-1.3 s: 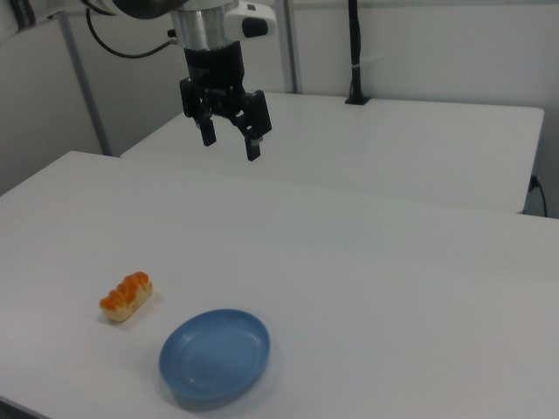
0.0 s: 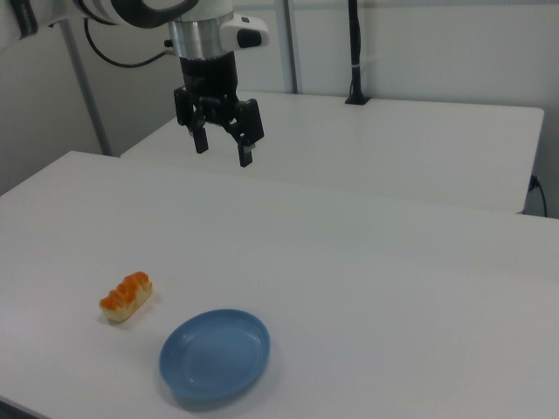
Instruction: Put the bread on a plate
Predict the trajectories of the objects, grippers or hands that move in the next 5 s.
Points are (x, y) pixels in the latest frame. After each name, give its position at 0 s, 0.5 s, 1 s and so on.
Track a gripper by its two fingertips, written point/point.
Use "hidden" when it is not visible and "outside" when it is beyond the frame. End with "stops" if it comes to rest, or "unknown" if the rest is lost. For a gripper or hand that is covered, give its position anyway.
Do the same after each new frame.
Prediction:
orange-topped bread roll: (127, 297) (127, 297) (127, 297) (127, 297) (127, 297) (127, 297) (127, 297) (127, 296) (132, 290) (136, 283) (151, 289)
gripper: (244, 163)/(204, 151) (243, 168)/(203, 157) (233, 182)/(193, 171) (207, 189)/(171, 179) (170, 205)/(140, 195) (142, 240)/(117, 227) (147, 267)/(119, 255) (145, 291)/(115, 282) (143, 300)/(117, 294) (136, 294)/(125, 292) (171, 282)/(160, 278)

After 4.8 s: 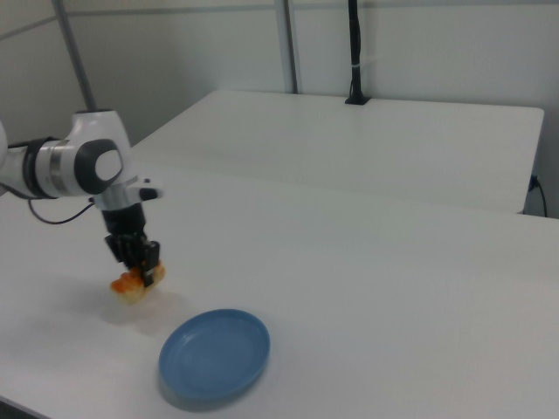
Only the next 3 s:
orange-topped bread roll: (138, 280) (164, 299) (191, 318) (210, 334) (206, 341) stops
gripper: (144, 286)/(133, 283) (191, 289)/(179, 285) (234, 312)/(219, 306) (229, 336)/(200, 326) (228, 321)/(193, 310) (233, 233)/(198, 226) (212, 196)/(179, 188)

